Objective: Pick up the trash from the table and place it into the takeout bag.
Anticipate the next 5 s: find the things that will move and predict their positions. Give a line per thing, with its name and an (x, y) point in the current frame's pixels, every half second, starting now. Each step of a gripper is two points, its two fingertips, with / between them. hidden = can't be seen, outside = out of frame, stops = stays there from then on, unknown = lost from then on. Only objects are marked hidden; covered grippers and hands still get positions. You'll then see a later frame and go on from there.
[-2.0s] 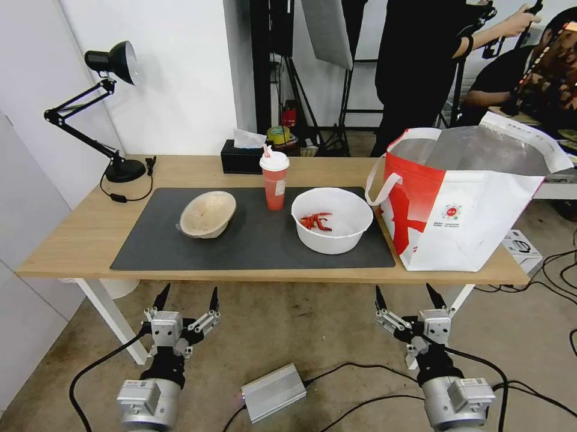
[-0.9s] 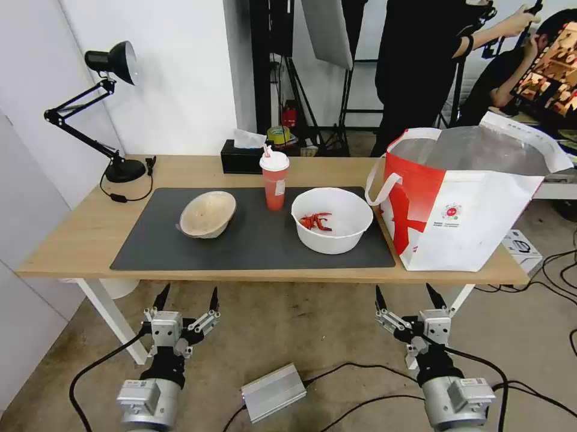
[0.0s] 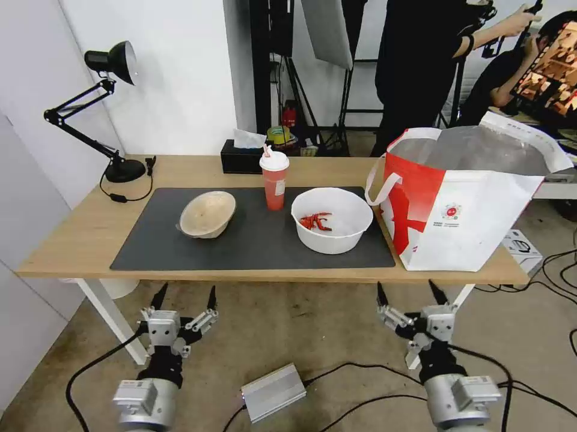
robot's left gripper: (166, 287)/(215, 289) (94, 264)/(159, 256) (96, 264)/(161, 257) (97, 264)/(161, 257) (95, 265)/(160, 258) (94, 262)/(159, 257) (94, 263)/(159, 257) (93, 265)/(158, 259) (94, 269)/(159, 263) stops
robot's right gripper: (429, 283)/(379, 285) (445, 264)/(389, 263) (444, 263)/(388, 262) (439, 264)/(384, 264) (437, 262)/(384, 261) (437, 254)/(386, 251) (425, 249)/(376, 250) (407, 234)/(362, 241) (389, 226)/(346, 237) (365, 214)/(325, 231) (356, 202)/(320, 218)

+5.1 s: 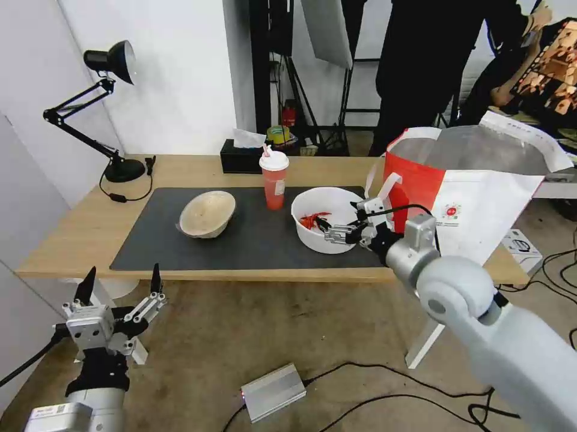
white plastic bowl with red scraps: (332, 220) (332, 220) (332, 220) (331, 219) (330, 217) (329, 216) (331, 219) (330, 219) (328, 219) (327, 221) (318, 214)
robot's left gripper: (92, 272)/(158, 267) (91, 271)/(156, 265) (91, 271)/(156, 264) (91, 268)/(156, 262) (90, 266)/(156, 259) stops
robot's right gripper: (353, 203)/(317, 218) (331, 209)/(299, 224) (328, 221)/(297, 232) (324, 219)/(293, 230) (315, 222)/(285, 233) (313, 223)/(282, 234) (307, 223)/(284, 231) (300, 226)/(286, 231) (295, 230)/(295, 230) (293, 227)/(292, 227) (280, 215)/(280, 215)

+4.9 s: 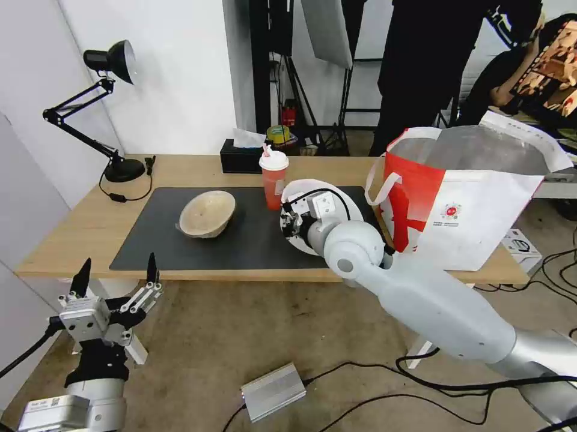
white plastic bowl with red scraps: (322, 217) (303, 204) (287, 185) (284, 136) (315, 97) (369, 63) (421, 41) (462, 68) (477, 105) (478, 128) (479, 151)
robot's left gripper: (87, 264)/(153, 256) (88, 265)/(153, 257) (83, 262)/(149, 253) (80, 260)/(146, 251) (73, 259)/(140, 248) (71, 257)/(139, 247) (67, 256)/(134, 244) (69, 253)/(136, 242) (68, 254)/(135, 243) (74, 254)/(140, 243) (74, 254)/(140, 243)
robot's right gripper: (282, 216)/(282, 216) (267, 212)/(267, 212) (238, 196)/(238, 196) (227, 144)/(227, 144) (260, 72)/(260, 72) (314, 15)/(313, 15) (369, 13)/(369, 14) (416, 51)/(416, 51) (434, 98)/(434, 98) (440, 120)/(440, 120) (440, 128)/(440, 128)

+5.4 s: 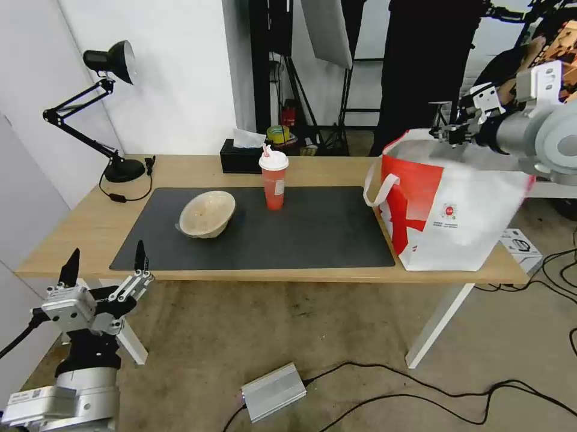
robot's left gripper: (76, 254)/(142, 243) (76, 253)/(142, 243) (76, 253)/(142, 242) (77, 253)/(143, 243) (81, 252)/(147, 243) (81, 253)/(148, 244) (81, 257)/(149, 250) (81, 254)/(152, 248) (89, 255)/(160, 250) (116, 263)/(182, 260) (124, 269)/(189, 268)
robot's right gripper: (446, 128)/(432, 131) (455, 122)/(417, 133) (448, 88)/(401, 103) (416, 59)/(363, 77) (393, 125)/(345, 143) (376, 169)/(331, 186) (379, 228)/(334, 246) (398, 252)/(346, 263) (413, 252)/(355, 259) (432, 252)/(372, 256) (426, 260)/(369, 263)

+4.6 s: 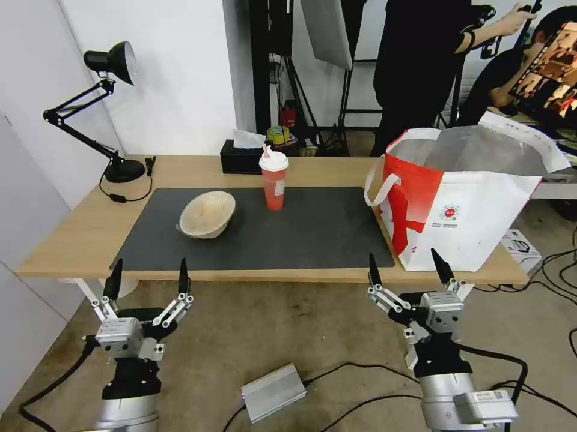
robot's left gripper: (119, 265)/(185, 262) (125, 271)/(190, 270) (122, 274)/(187, 273) (123, 276)/(186, 275) (126, 276)/(188, 275) (122, 277)/(184, 275) (113, 276)/(178, 274) (110, 277)/(176, 275) (108, 277)/(174, 275) (107, 276)/(173, 273) (113, 276)/(178, 274)
robot's right gripper: (433, 252)/(372, 256) (422, 264)/(366, 267) (413, 272)/(361, 274) (416, 266)/(364, 268) (407, 251)/(358, 255) (382, 220)/(339, 224) (356, 199)/(317, 204) (331, 188)/(294, 193) (313, 188)/(278, 194) (301, 181)/(267, 187) (299, 181)/(266, 186)

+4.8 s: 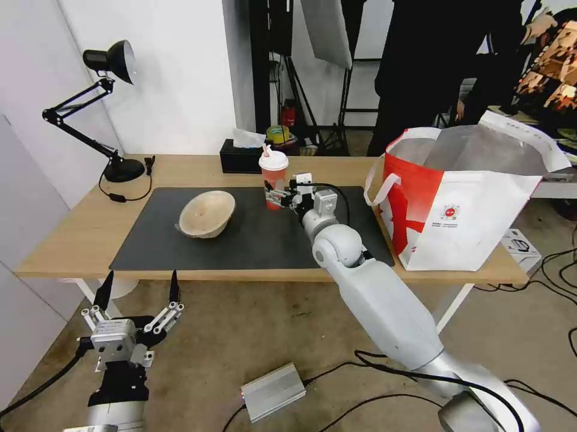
robot's right gripper: (299, 177)/(266, 182) (299, 185)/(268, 189) (297, 186)/(267, 190) (287, 184)/(258, 188) (288, 179)/(258, 184) (288, 176)/(258, 180) (285, 174)/(262, 177) (282, 175)/(267, 177) (284, 174)/(269, 176) (285, 171)/(268, 173) (292, 167)/(274, 169)

